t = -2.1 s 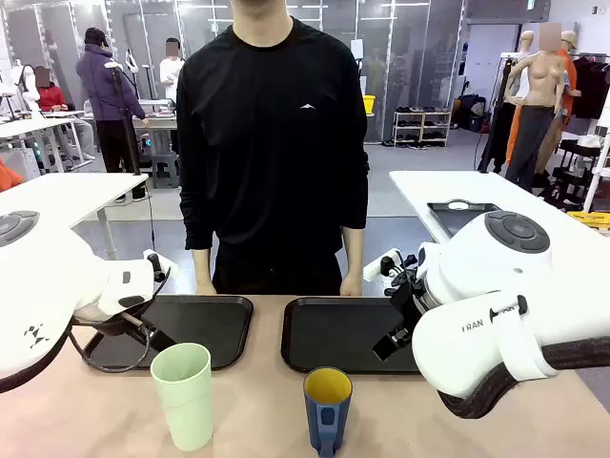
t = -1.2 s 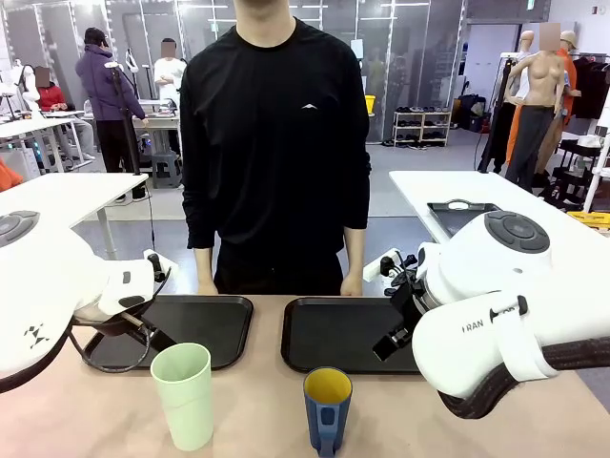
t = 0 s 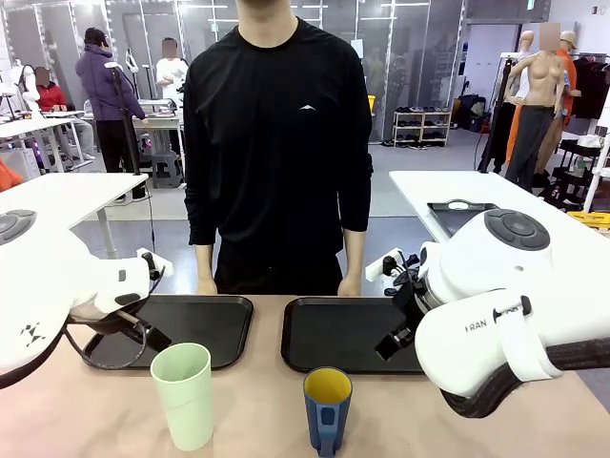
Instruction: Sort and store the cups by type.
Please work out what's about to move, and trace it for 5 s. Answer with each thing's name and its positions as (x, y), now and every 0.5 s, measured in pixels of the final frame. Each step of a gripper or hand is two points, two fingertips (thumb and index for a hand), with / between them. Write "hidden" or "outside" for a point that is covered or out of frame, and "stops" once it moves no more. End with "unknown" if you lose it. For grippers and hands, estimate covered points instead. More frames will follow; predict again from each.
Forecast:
hand on the left: (216, 304)/(209, 314) (216, 304)/(209, 314) (216, 304)/(209, 313) (216, 303)/(208, 313) (215, 302)/(208, 312) (215, 302)/(207, 312) (215, 302)/(207, 311) (214, 302)/(207, 311) (214, 289)/(202, 310) (214, 276)/(198, 309) (214, 271)/(197, 310)
hand on the right: (339, 301)/(347, 310) (340, 301)/(348, 310) (341, 299)/(349, 309) (340, 298)/(348, 307) (339, 297)/(347, 306) (338, 296)/(346, 305) (337, 295)/(345, 304) (336, 295)/(344, 303) (336, 294)/(344, 300) (336, 292)/(343, 297) (335, 291)/(343, 295)
robot's left gripper: (166, 350)/(135, 330) (164, 306)/(130, 288) (164, 259)/(128, 239) (160, 259)/(123, 240) (141, 273)/(105, 256) (97, 295)/(59, 284) (86, 318)/(48, 308) stops
robot's right gripper: (418, 328)/(385, 353) (422, 283)/(385, 309) (418, 227)/(377, 258) (421, 233)/(380, 263) (437, 243)/(396, 270) (471, 269)/(430, 287) (478, 296)/(438, 308) stops

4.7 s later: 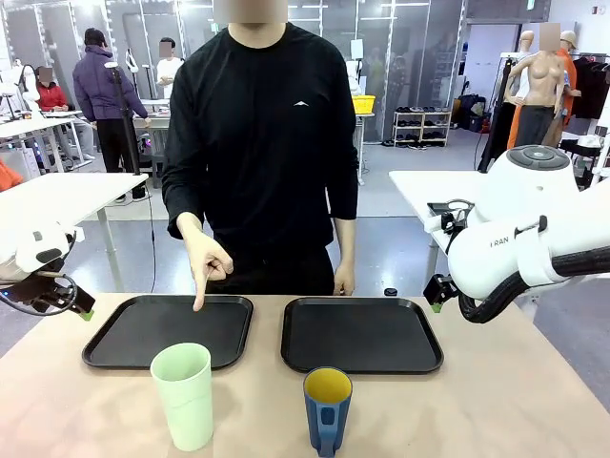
hand on the right: (335, 292)/(343, 296) (335, 291)/(342, 295) (335, 290)/(341, 294) (337, 292)/(345, 296) (337, 293)/(346, 298) (340, 294)/(348, 299) (342, 296)/(349, 303) stops
robot's left gripper: (88, 317)/(48, 310) (88, 317)/(48, 310) (88, 317)/(48, 310) (88, 317)/(48, 310) (81, 323)/(44, 313) (68, 336)/(40, 320) (44, 364)/(25, 340) (14, 388)/(10, 359) (19, 387)/(14, 357) (4, 409)/(16, 373) (5, 436)/(30, 394)

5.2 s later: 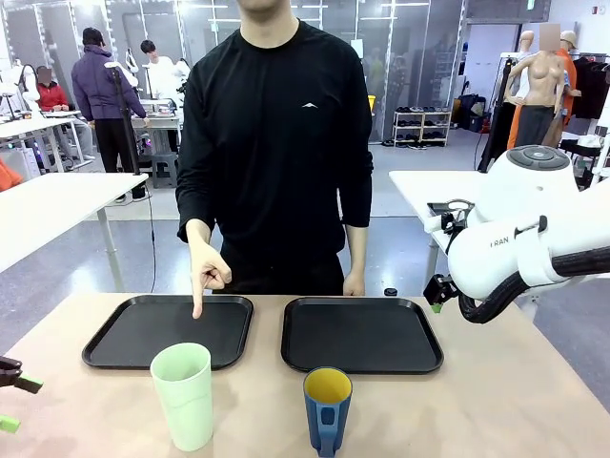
hand on the left: (212, 277)/(196, 317) (213, 277)/(198, 317) (214, 277)/(200, 317) (215, 277)/(201, 318) (217, 277)/(203, 318) (219, 276)/(205, 317) (219, 276)/(205, 317) (218, 276)/(205, 317) (219, 276)/(205, 317) (220, 277)/(208, 318) (222, 279)/(212, 319)
robot's left gripper: (14, 431)/(39, 391) (32, 400)/(54, 366) (34, 398)/(56, 365) (46, 399)/(72, 361) (73, 374)/(105, 335) (104, 390)/(135, 352) (124, 369)/(150, 334) (128, 371)/(153, 337) (130, 371)/(156, 336) (144, 370)/(177, 337) (145, 389)/(184, 356)

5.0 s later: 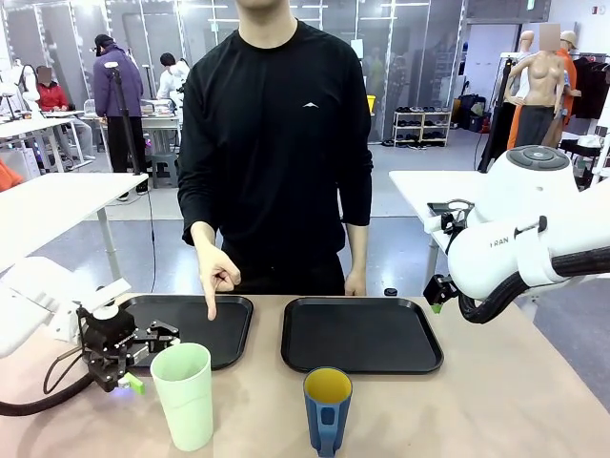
light green plastic cup: (185, 395) (185, 395) (185, 400) (193, 397) (193, 397) (193, 398) (192, 401) (185, 393) (163, 365) (156, 359) (149, 352)
hand on the left: (222, 279)/(212, 319) (225, 280)/(215, 321) (226, 280)/(215, 322) (224, 279)/(213, 320) (223, 266)/(218, 272) (219, 293)/(215, 304) (214, 298)/(211, 311) stops
robot's left gripper: (145, 389)/(184, 356) (150, 396)/(191, 362) (157, 419)/(201, 383) (174, 422)/(214, 384) (184, 427)/(224, 388) (189, 423)/(220, 392) (199, 423)/(215, 406) (182, 425)/(217, 390) (154, 390)/(188, 355) (137, 372)/(171, 338) (140, 374)/(175, 340)

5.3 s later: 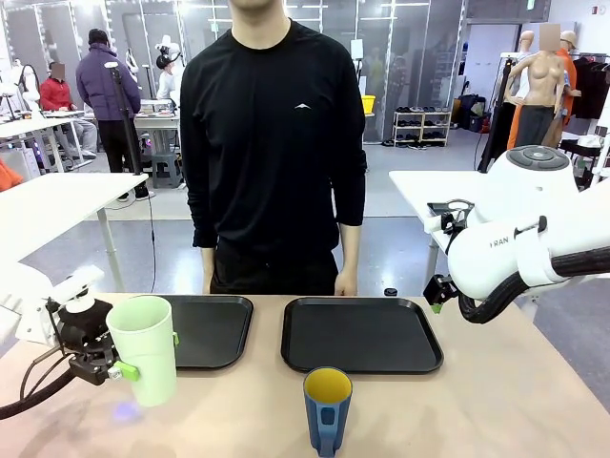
light green plastic cup: (145, 348) (145, 348) (145, 348) (173, 331) (201, 315) (241, 301) (268, 299) (271, 300) (292, 279) (304, 282) (313, 293)
hand on the right: (335, 295)/(343, 303) (328, 273)/(340, 295) (321, 252)/(336, 286) (319, 255)/(334, 289) (318, 258)/(331, 292) (319, 257)/(331, 291) (323, 252)/(335, 284) (323, 249)/(334, 281) stops
robot's left gripper: (140, 374)/(174, 340) (140, 374)/(174, 340) (140, 374)/(174, 340) (140, 374)/(174, 340) (159, 366)/(190, 334) (242, 318)/(259, 290) (273, 316)/(288, 290) (272, 317)/(286, 291) (296, 295)/(301, 269) (326, 289)/(323, 267) (331, 301)/(327, 279)

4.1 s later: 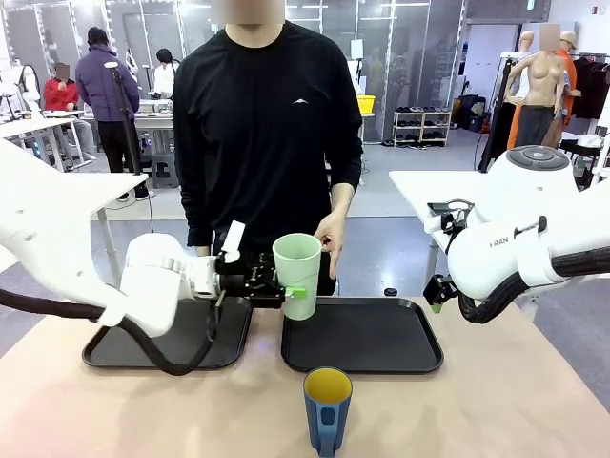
light green plastic cup: (297, 274) (306, 284) (315, 295) (323, 305) (324, 307) (324, 306) (319, 305) (314, 305) stops
hand on the right: (321, 246)/(333, 279) (321, 247)/(333, 279) (321, 248)/(333, 279) (321, 249)/(333, 280) (321, 249)/(331, 280) (321, 256)/(331, 278) (327, 277)/(336, 284) (336, 291)/(343, 295) stops
robot's left gripper: (304, 289)/(306, 264) (328, 292)/(325, 270) (331, 303)/(327, 282) (332, 315)/(327, 294) (332, 317)/(327, 294) (330, 318)/(324, 294) (315, 314)/(309, 291) (300, 312)/(294, 288) (287, 314)/(281, 290) stops

